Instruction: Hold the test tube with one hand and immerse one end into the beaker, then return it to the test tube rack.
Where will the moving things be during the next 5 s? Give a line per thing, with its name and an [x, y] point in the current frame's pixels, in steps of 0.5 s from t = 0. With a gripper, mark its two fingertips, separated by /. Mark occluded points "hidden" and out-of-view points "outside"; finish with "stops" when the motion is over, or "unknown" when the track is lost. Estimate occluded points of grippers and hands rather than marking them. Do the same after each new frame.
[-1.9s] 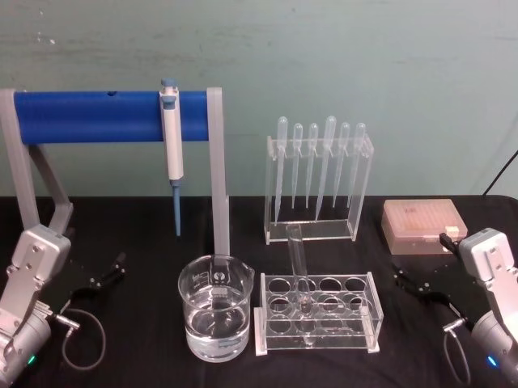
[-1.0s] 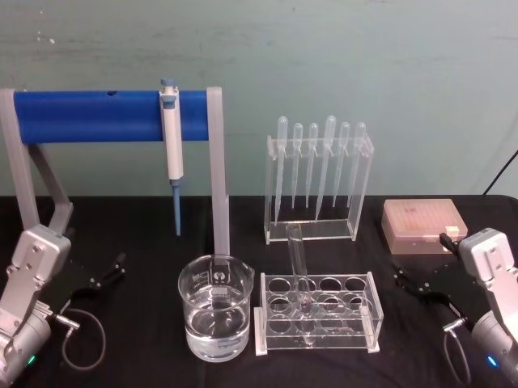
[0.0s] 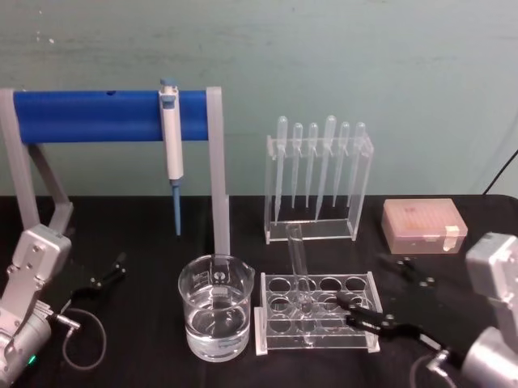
clear glass test tube: [302, 285] [302, 285] [302, 285] [305, 281] [313, 263] [318, 241] [303, 225] [265, 217] [227, 218] [210, 235] [206, 255]
robot's right gripper: [341, 298]/[382, 261] [283, 270]/[321, 237] [277, 260]/[305, 236] [288, 251]/[298, 242] [293, 235]/[303, 228] [305, 203]/[316, 195] [295, 195]/[305, 186] [241, 179]/[252, 170] [205, 187]/[216, 178] [191, 206]/[202, 197] [187, 228]/[197, 219]

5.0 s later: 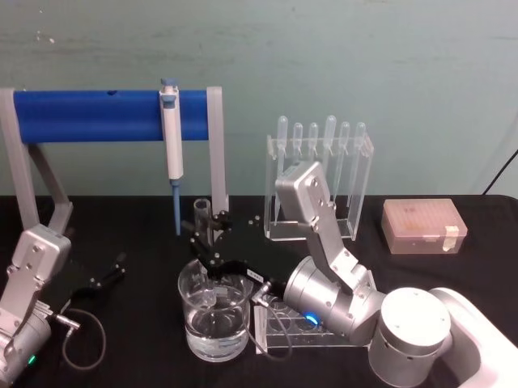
clear glass test tube: [206, 255] [209, 267] [212, 272] [215, 276] stops
robot's right gripper: [187, 228]/[197, 219] [190, 239]/[200, 230] [195, 248]/[205, 239] stops

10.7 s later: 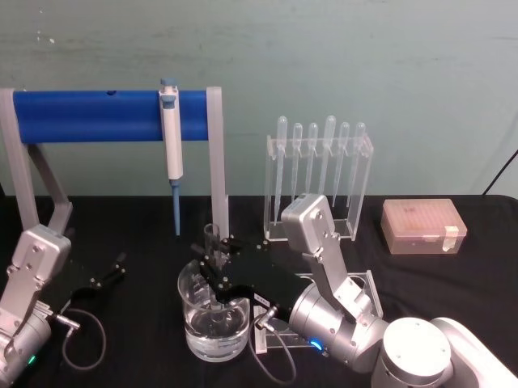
clear glass test tube: [215, 276] [215, 276] [215, 276] [215, 276] [215, 276] [215, 276] [215, 276] [216, 256] [216, 231] [251, 200] [314, 226]
robot's right gripper: [197, 250]/[207, 241] [197, 250]/[207, 241] [197, 250]/[207, 241] [197, 250]/[207, 241] [197, 250]/[207, 241] [197, 250]/[207, 241] [197, 250]/[207, 241] [195, 248]/[206, 239] [194, 206]/[205, 196] [234, 170]/[245, 160] [307, 197]/[318, 189]

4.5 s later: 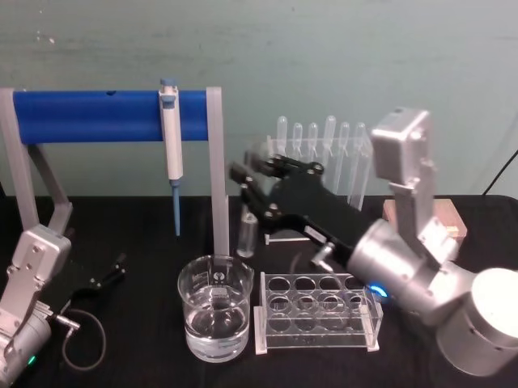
clear glass test tube: [251, 200] [314, 226] [315, 249] [314, 260] [314, 272] [312, 281] [310, 288] [307, 296] stops
robot's right gripper: [234, 170]/[245, 160] [307, 197]/[318, 189] [303, 219]/[314, 211] [299, 234]/[310, 226] [302, 246]/[313, 238] [301, 258]/[311, 250] [293, 261]/[313, 247] [290, 256]/[333, 225] [370, 221]/[422, 199] [402, 255]/[454, 238] [404, 254]/[456, 236]

